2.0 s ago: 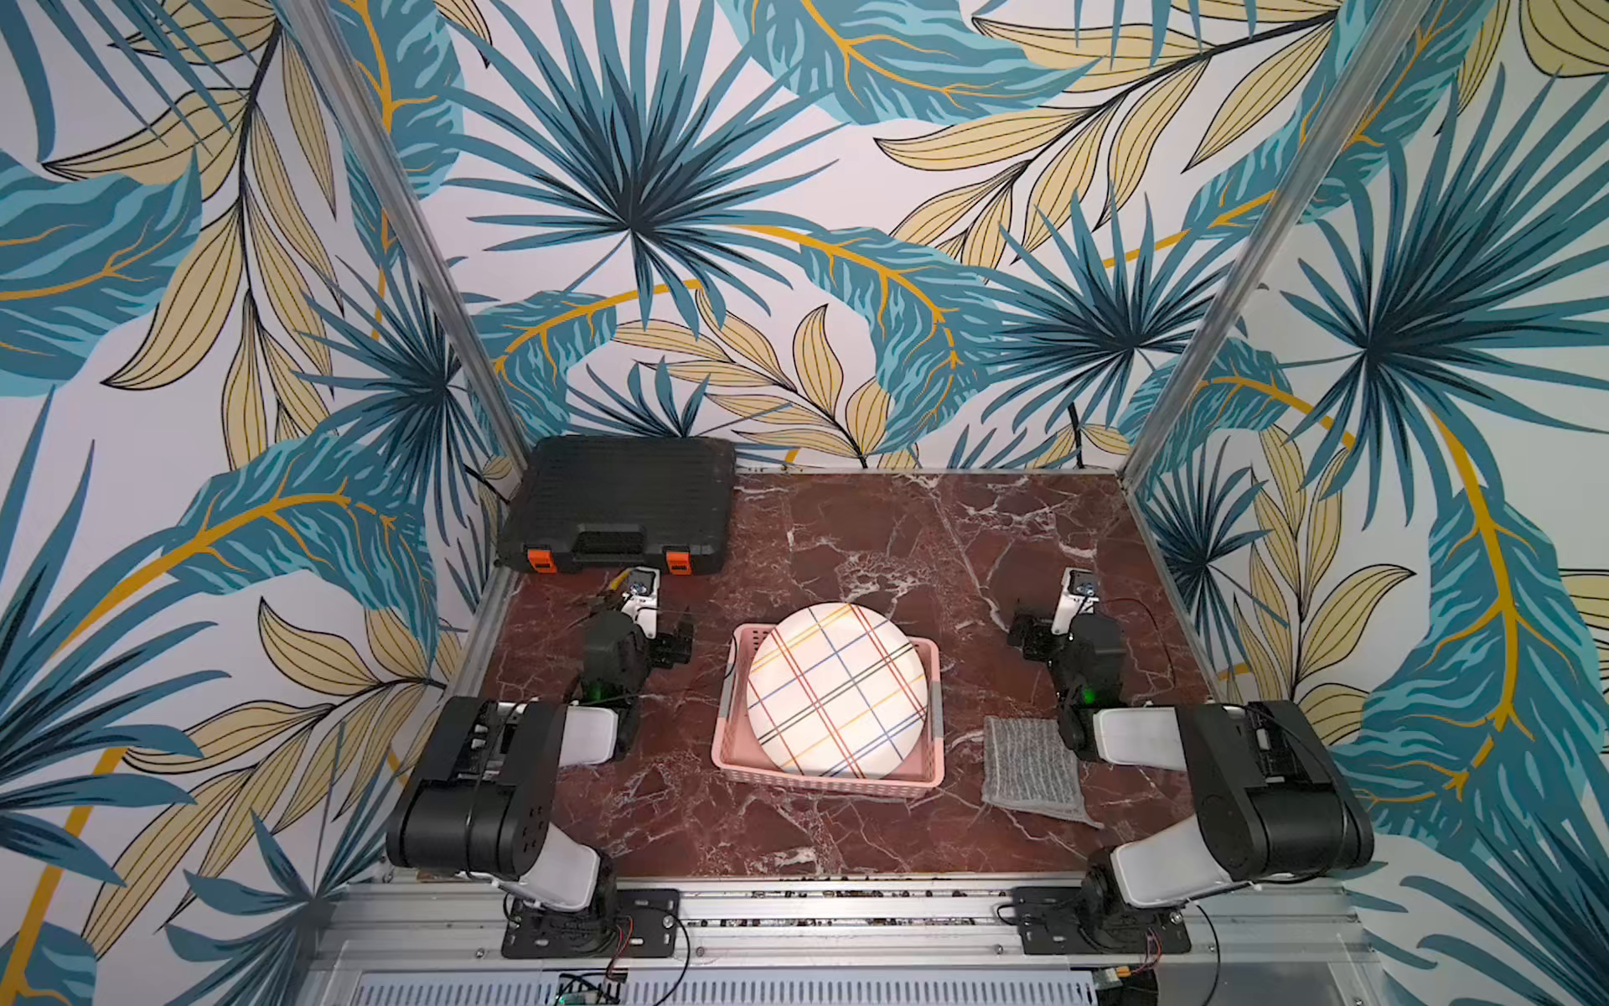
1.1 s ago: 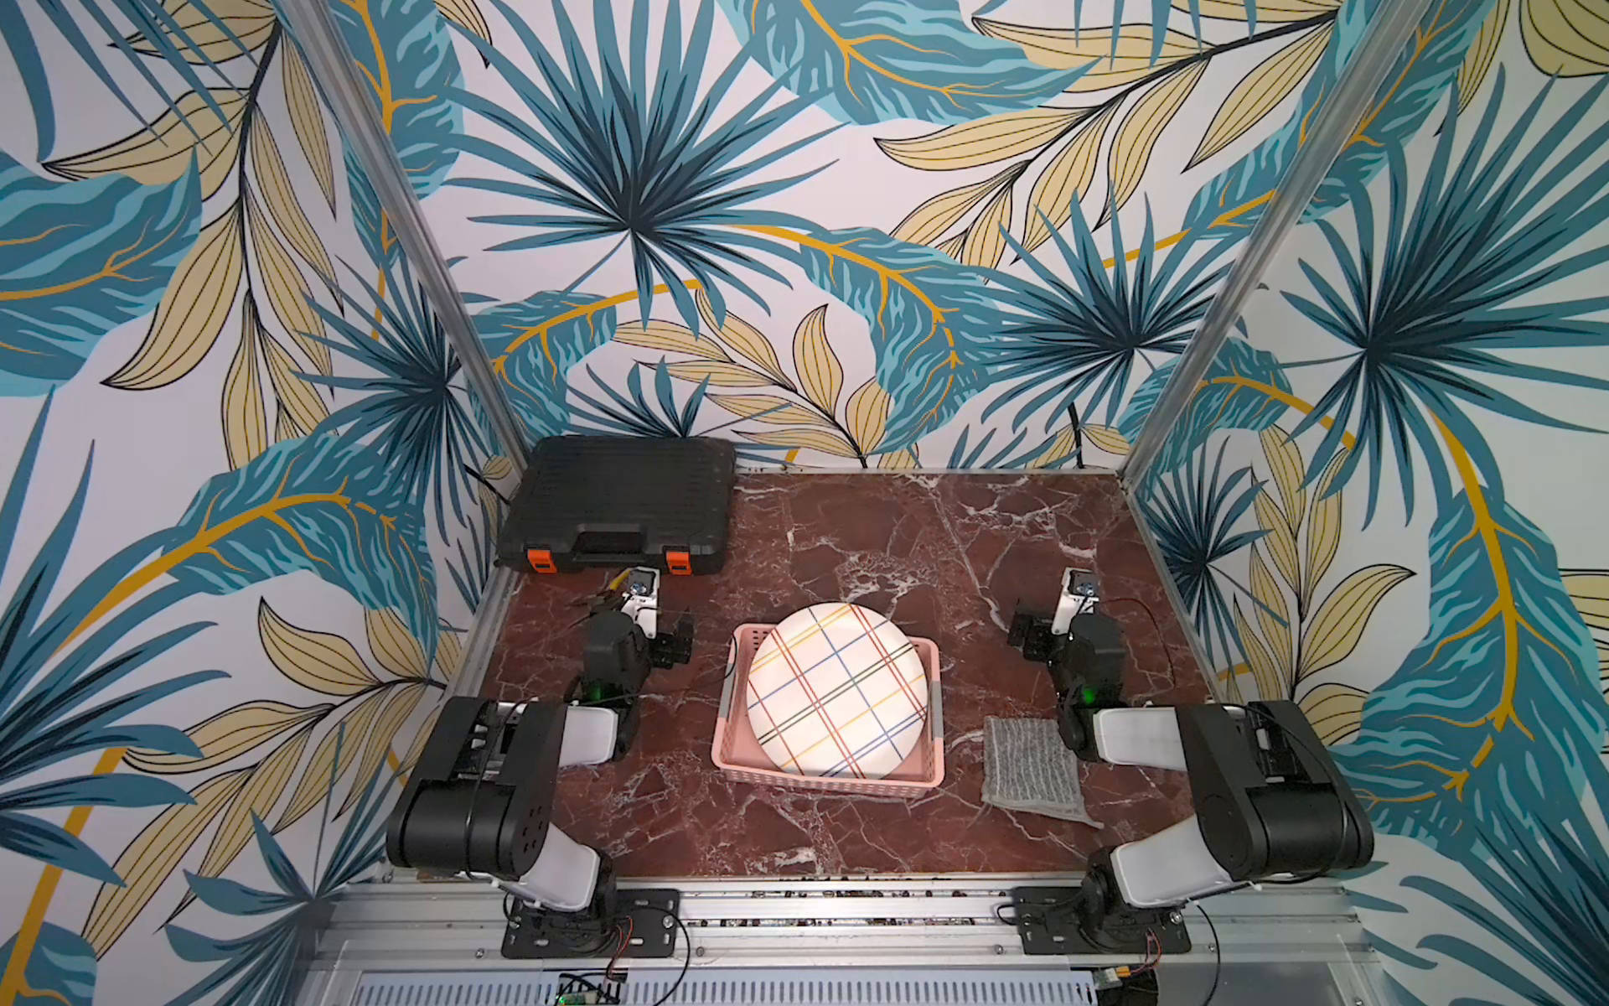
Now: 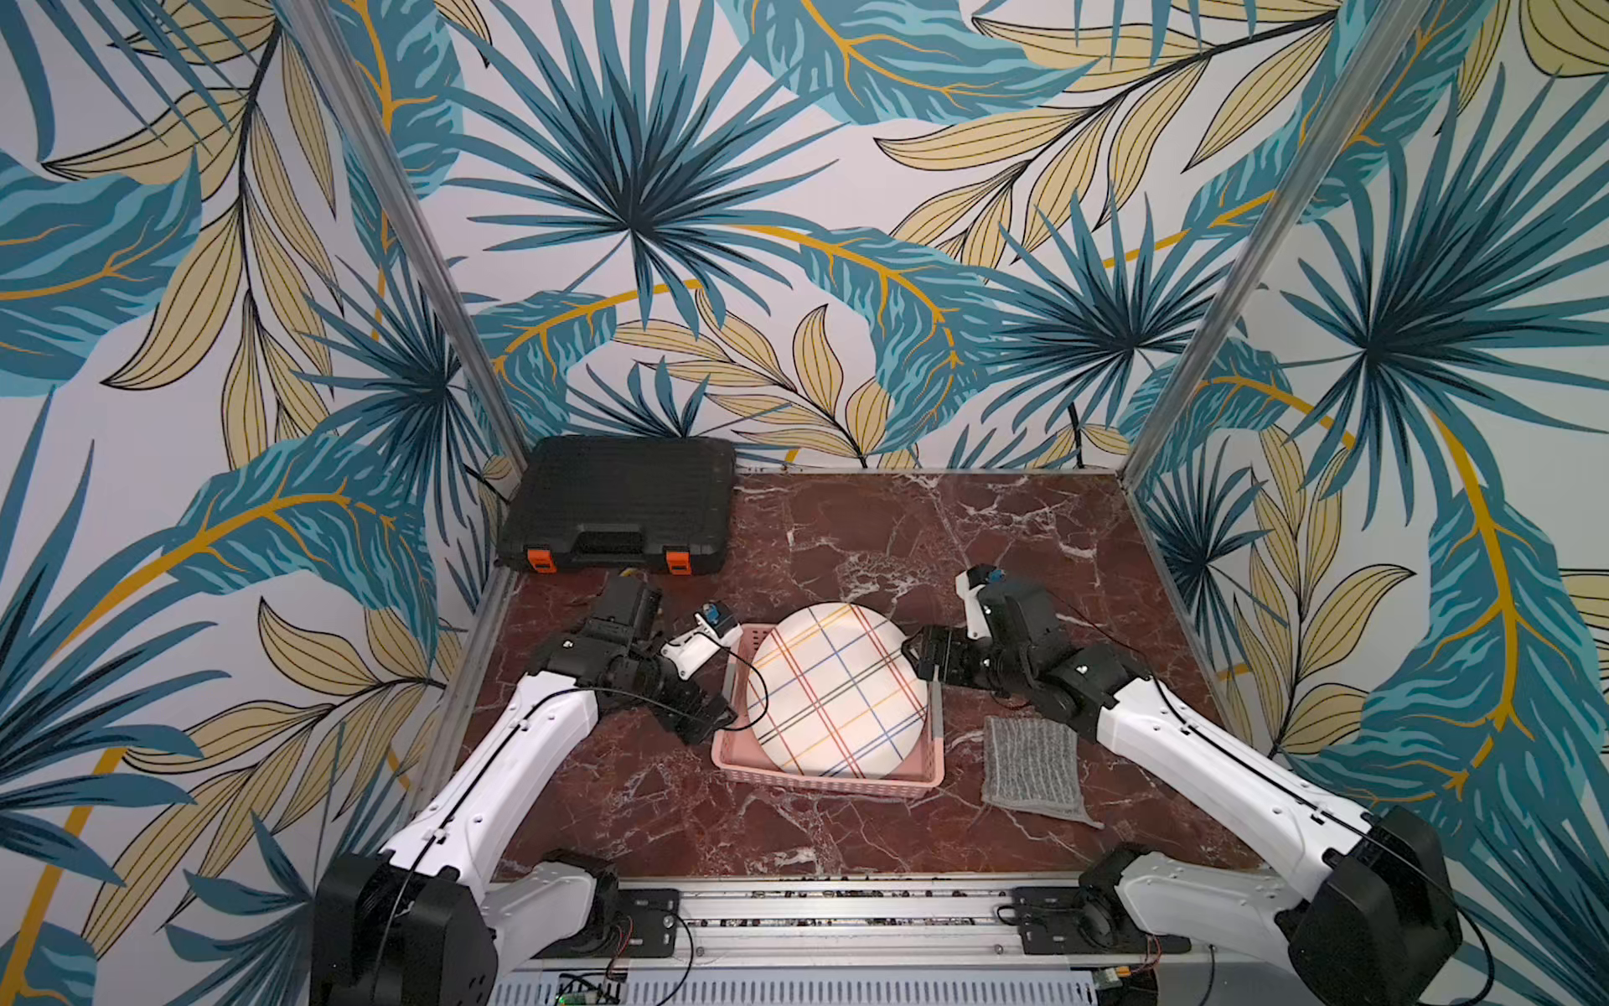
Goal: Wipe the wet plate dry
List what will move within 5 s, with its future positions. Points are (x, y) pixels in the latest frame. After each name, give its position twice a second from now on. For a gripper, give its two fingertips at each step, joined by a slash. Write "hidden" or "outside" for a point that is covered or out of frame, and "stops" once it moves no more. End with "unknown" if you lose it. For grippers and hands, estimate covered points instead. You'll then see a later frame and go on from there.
plaid plate: (837, 689) (837, 689) (837, 689) (837, 689) (835, 689) (819, 691) (804, 698) (811, 708) (840, 674) (852, 647) (839, 644)
robot's left gripper: (694, 671)/(733, 717) (719, 699)/(742, 727) (725, 706)/(746, 728) (725, 704)/(745, 724) (724, 704)/(744, 724) (722, 705)/(742, 725) (709, 707)/(730, 725) (718, 705)/(738, 724) (709, 647)/(749, 688) (736, 609)/(768, 650) (769, 624)/(784, 657)
robot's right gripper: (904, 644)/(951, 653) (879, 669)/(923, 665) (883, 674)/(921, 669) (881, 674)/(916, 668) (882, 673)/(918, 667) (872, 679)/(899, 674) (872, 686)/(884, 684) (844, 681)/(849, 679) (870, 652)/(872, 651) (914, 619)/(917, 618) (888, 624)/(889, 622)

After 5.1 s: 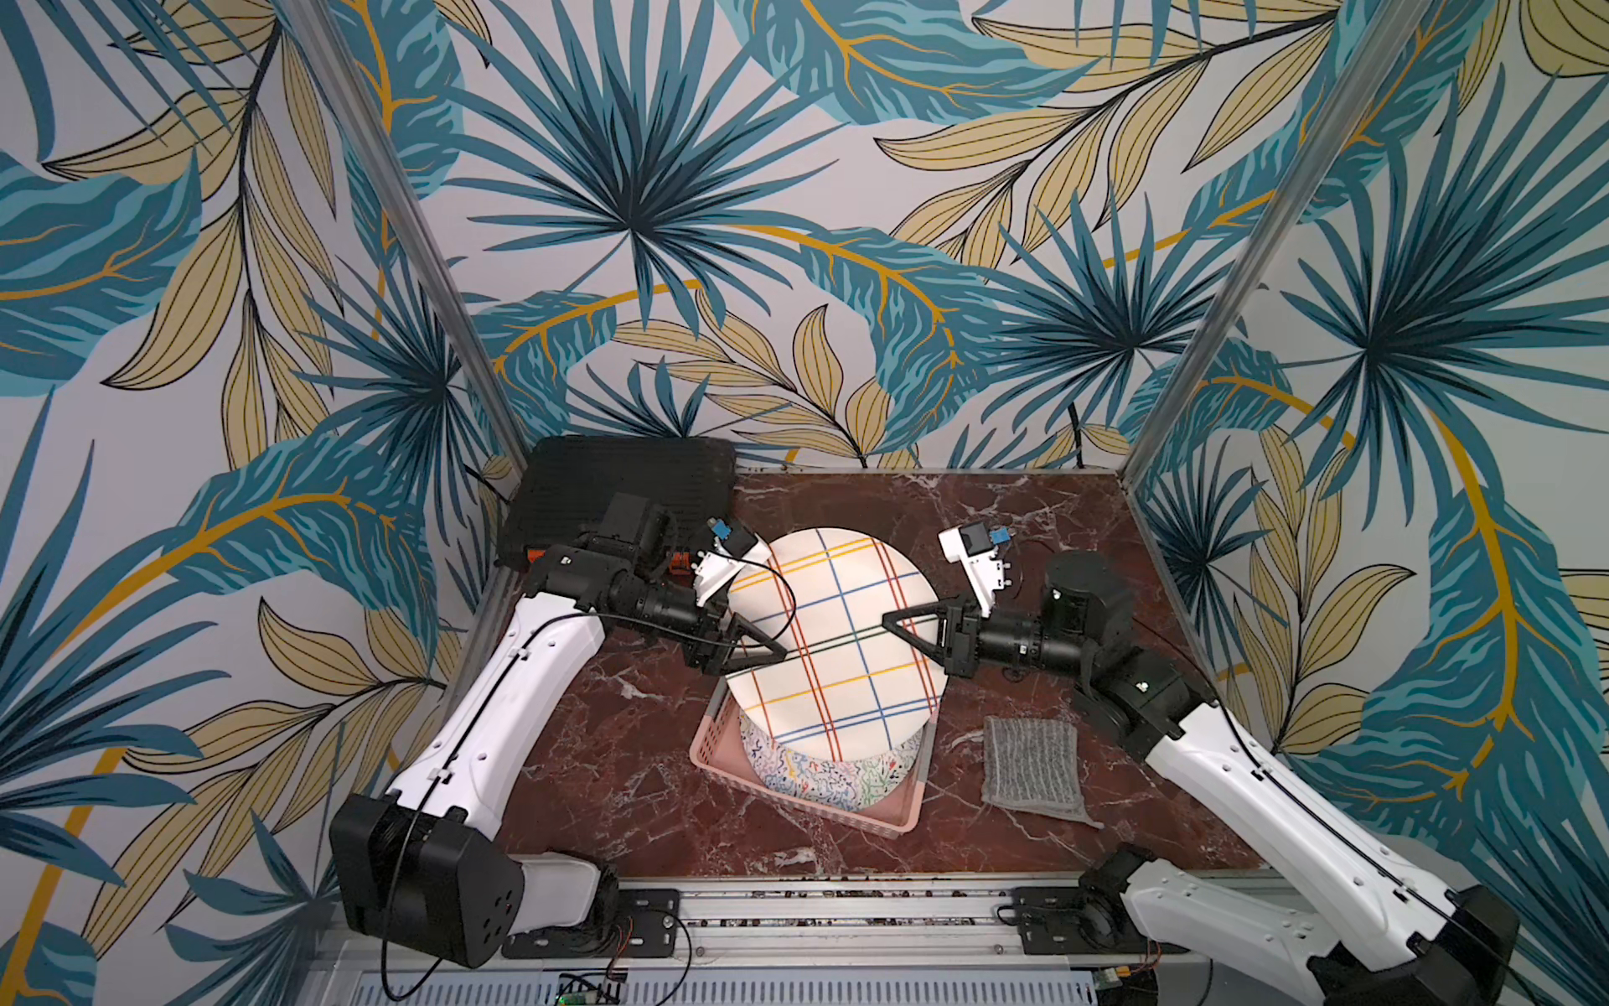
plaid plate: (837, 644) (832, 636) (822, 614) stops
grey cloth: (1033, 767) (1033, 767) (1033, 767) (1033, 767) (1026, 762) (1016, 739) (996, 624) (845, 543) (862, 548) (806, 573) (848, 598)
robot's left gripper: (773, 627)/(784, 655) (782, 636)/(783, 639) (774, 615)/(776, 618) stops
robot's right gripper: (884, 622)/(885, 621) (895, 613)/(917, 605) (1015, 725)/(1060, 747) (1001, 736)/(1043, 764) (991, 731)/(1028, 758) (1001, 725)/(1002, 726) (993, 619)/(994, 619) (847, 539)/(848, 539) (864, 542)/(865, 542) (776, 568)/(778, 568) (895, 576)/(896, 577)

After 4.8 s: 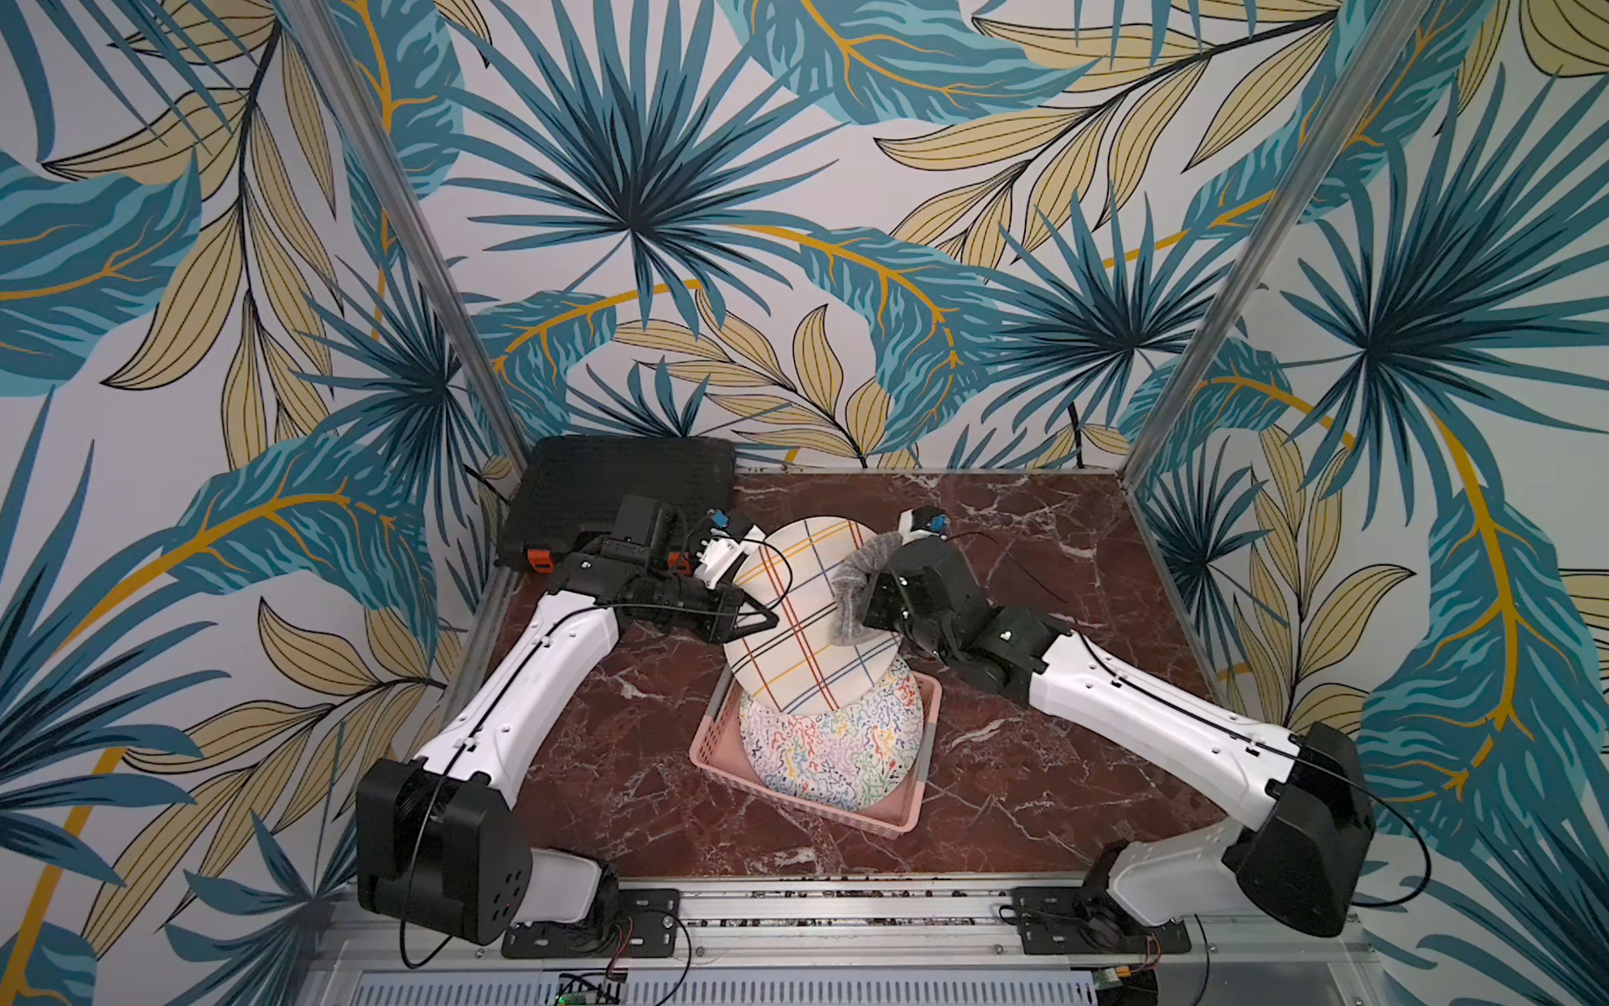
plaid plate: (817, 614) (812, 614) (803, 617) (812, 613) (823, 592) (827, 582) (835, 600) (846, 661) (853, 678) (862, 669) (863, 665)
grey cloth: (862, 589) (827, 611) (784, 640) (842, 635) (821, 639) (791, 650) (933, 616) (944, 548) (836, 541) (800, 572) (841, 575)
robot's left gripper: (774, 620)/(777, 621) (774, 617)/(777, 618) (760, 622)/(763, 623) (772, 619)/(774, 620) (777, 600)/(779, 602) (780, 589)/(782, 591) (782, 597)/(784, 599) (792, 656)/(794, 661) (807, 668)/(808, 673) (813, 650)/(814, 656) (813, 647)/(814, 652)
robot's right gripper: (862, 581)/(864, 581) (830, 600)/(831, 600) (764, 625)/(765, 625) (845, 626)/(846, 626) (835, 634)/(837, 634) (761, 631)/(763, 631) (938, 615)/(939, 615) (966, 529)/(967, 530) (816, 545)/(817, 545) (796, 588)/(797, 589) (841, 590)/(842, 591)

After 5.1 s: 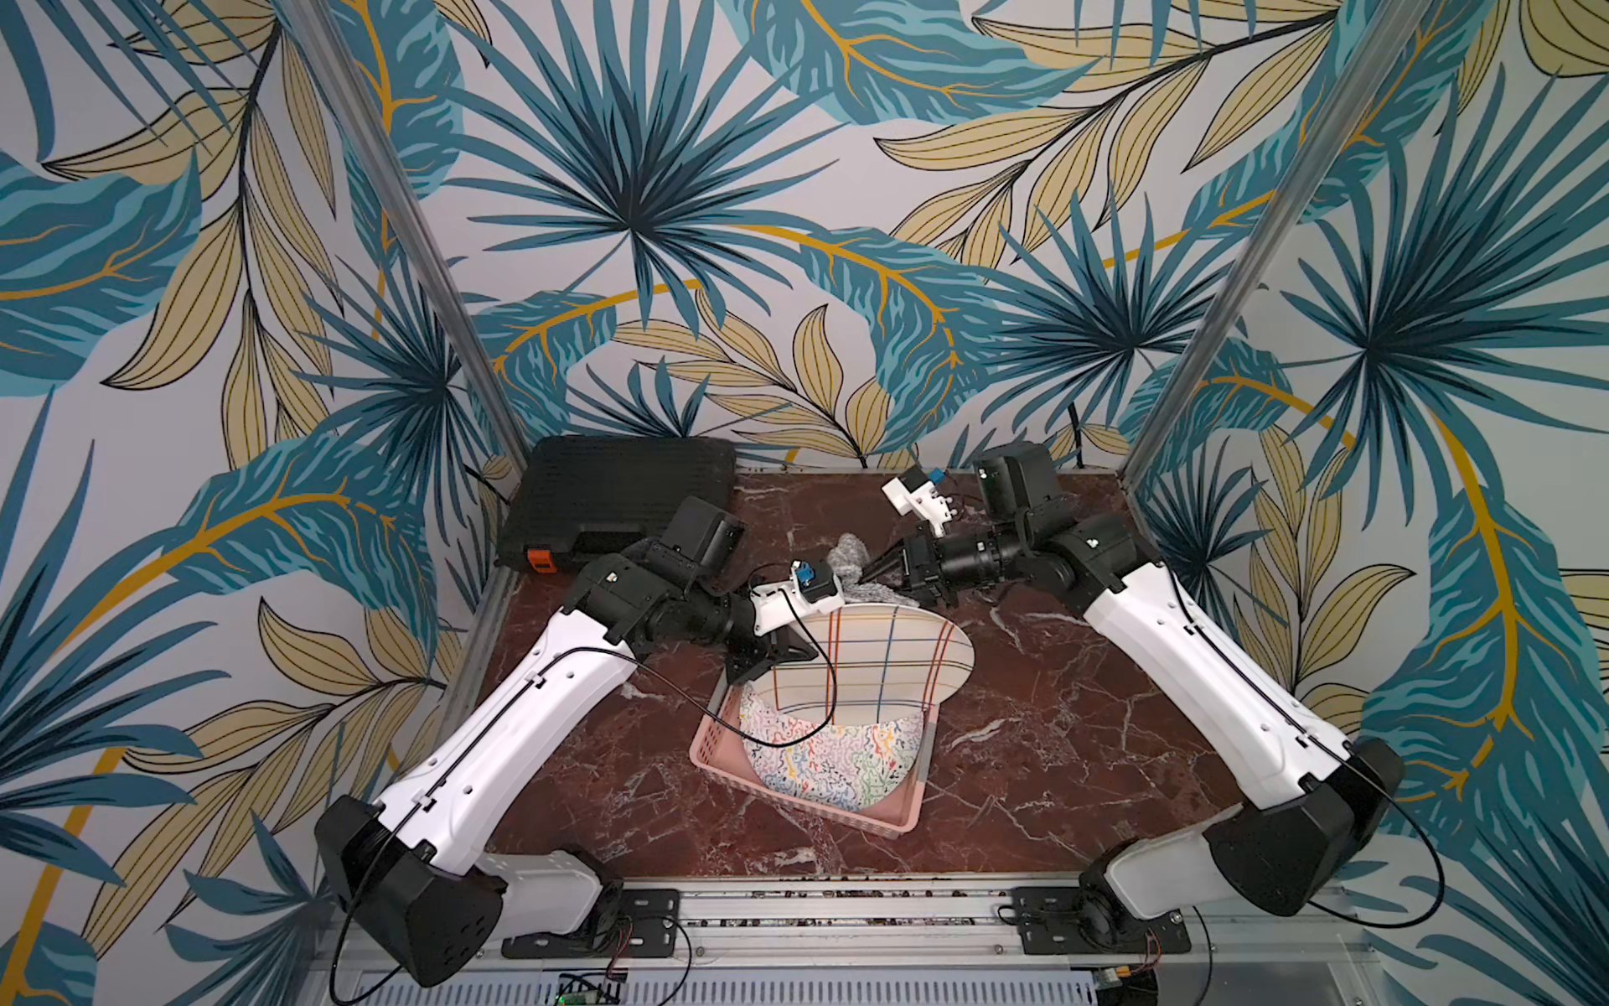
plaid plate: (862, 664) (849, 647) (837, 624) (832, 606) (825, 592) (832, 577) (829, 566) (825, 555) (822, 544) stops
grey cloth: (852, 573) (880, 568) (903, 564) (923, 566) (921, 596) (927, 610) (887, 629) (843, 649) (799, 661) (747, 629) (712, 593)
robot's left gripper: (812, 647)/(813, 652) (798, 633)/(799, 638) (781, 602)/(783, 607) (777, 577)/(779, 580) (776, 546)/(778, 547) (778, 540)/(780, 540) (773, 524)/(775, 522) stops
robot's right gripper: (851, 589)/(851, 590) (882, 581)/(882, 581) (900, 573)/(901, 574) (914, 573)/(914, 574) (916, 594)/(916, 594) (920, 601)/(920, 601) (898, 630)/(899, 630) (872, 643)/(873, 642) (809, 647)/(811, 647) (756, 617)/(757, 617) (720, 574)/(721, 573)

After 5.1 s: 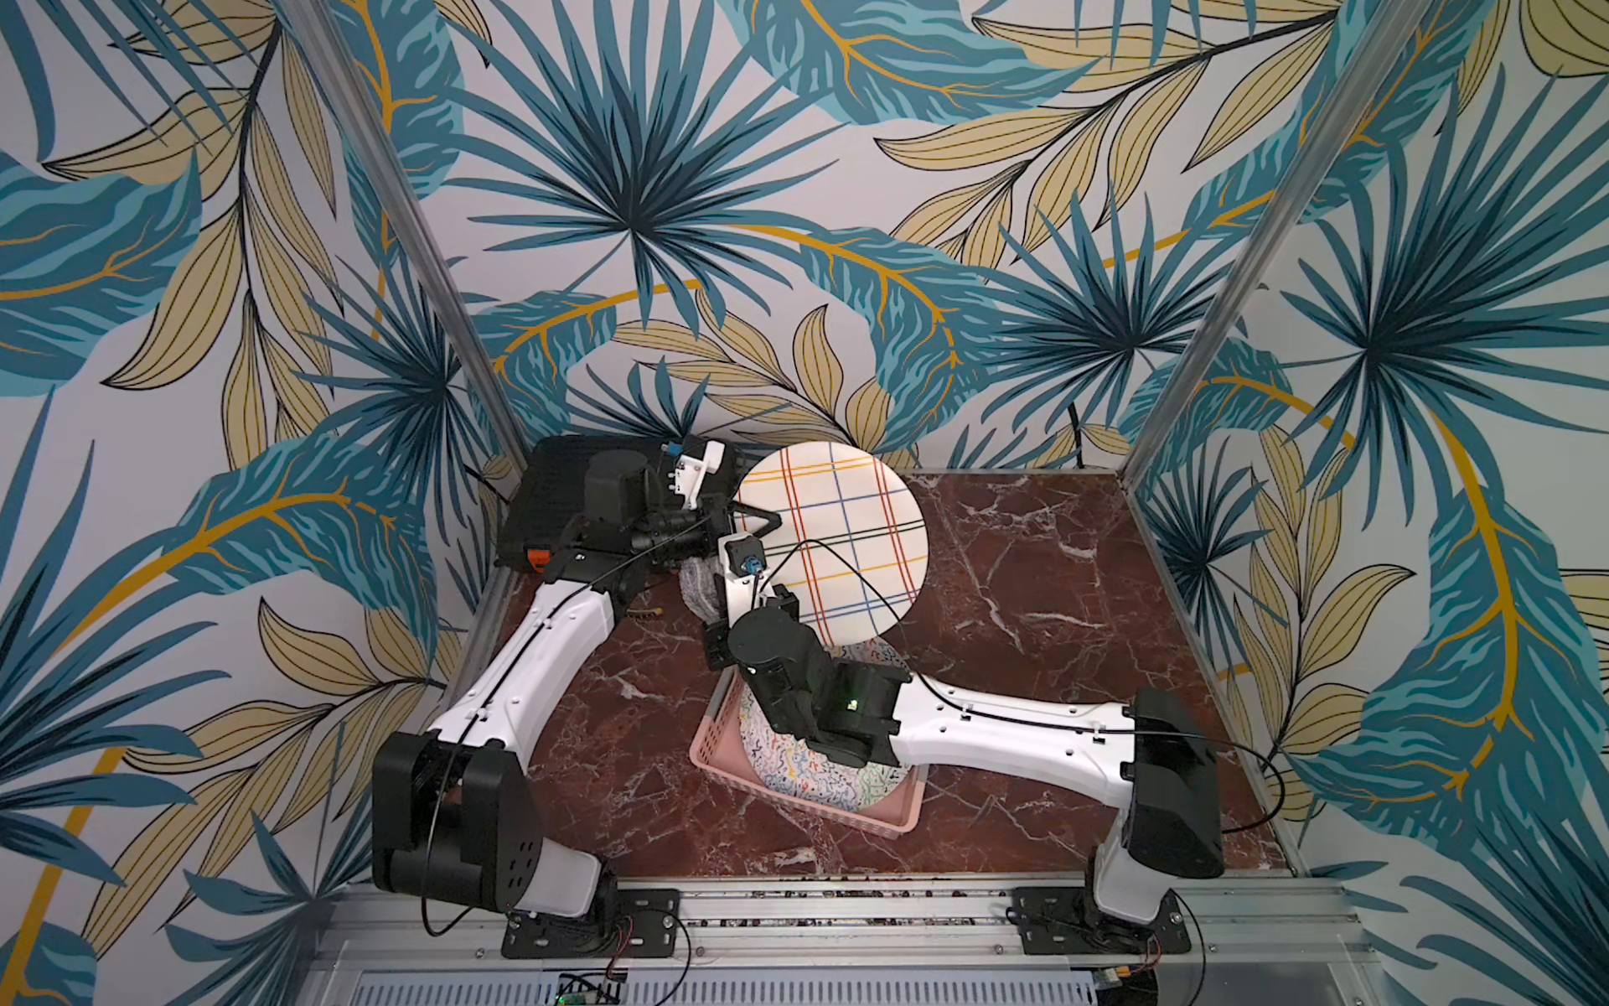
plaid plate: (830, 543) (824, 554) (814, 563) (812, 566) (830, 576) (846, 587) (848, 586) (845, 578) (855, 588) (873, 567) (898, 528)
grey cloth: (707, 586) (857, 609) (1043, 699) (996, 765) stops
robot's left gripper: (774, 521)/(776, 519) (769, 530)/(771, 529) (767, 537)/(770, 536) (765, 540)/(768, 539) (782, 545)/(784, 544) (799, 550)/(800, 551) (800, 550)/(801, 550) (794, 543)/(796, 543) (804, 547)/(805, 547) (792, 544)/(808, 547) (699, 544)/(746, 562)
robot's right gripper: (720, 574)/(721, 574) (892, 571)/(893, 571) (1044, 702)/(1046, 703) (982, 719)/(1032, 744) (941, 648)/(976, 665) (916, 630)/(939, 641) (939, 641)/(961, 648) (948, 648)/(971, 653) (919, 623)/(936, 625) (922, 598)/(923, 598) (937, 537)/(938, 539)

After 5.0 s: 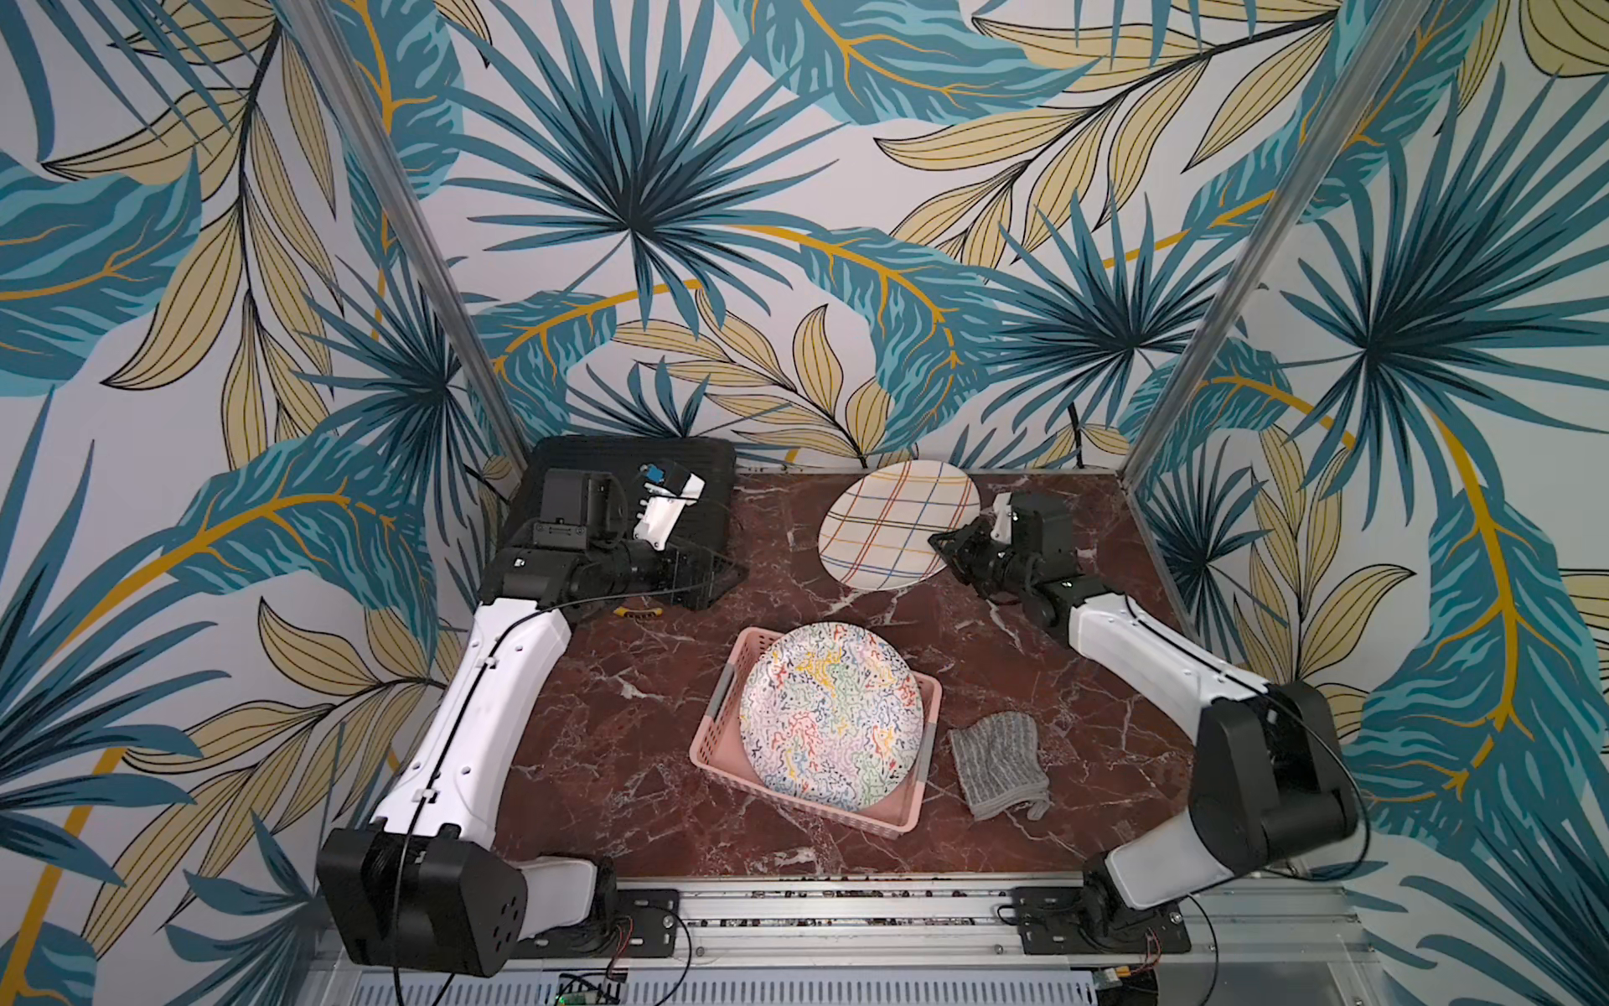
multicolored speckled plate: (832, 714) (832, 714) (832, 714) (832, 714) (832, 714) (833, 715) (827, 708) (814, 677) (837, 651) (826, 631) (814, 631)
robot's left gripper: (698, 551)/(745, 571) (702, 589)/(744, 614) (703, 591)/(745, 616) (702, 593)/(745, 618) (701, 597)/(744, 622) (701, 596)/(744, 622) (702, 598)/(745, 623) (703, 598)/(746, 622) (702, 596)/(746, 615) (732, 607)/(760, 620) (752, 617)/(752, 618)
robot's right gripper: (934, 537)/(935, 539) (919, 523)/(921, 525) (918, 530)/(924, 541) (929, 543)/(949, 570) (916, 578)/(948, 597) (892, 688)/(930, 687) (872, 692)/(904, 689) (871, 670)/(872, 669) (914, 646)/(915, 646) (905, 636)/(906, 636) (896, 633)/(897, 633)

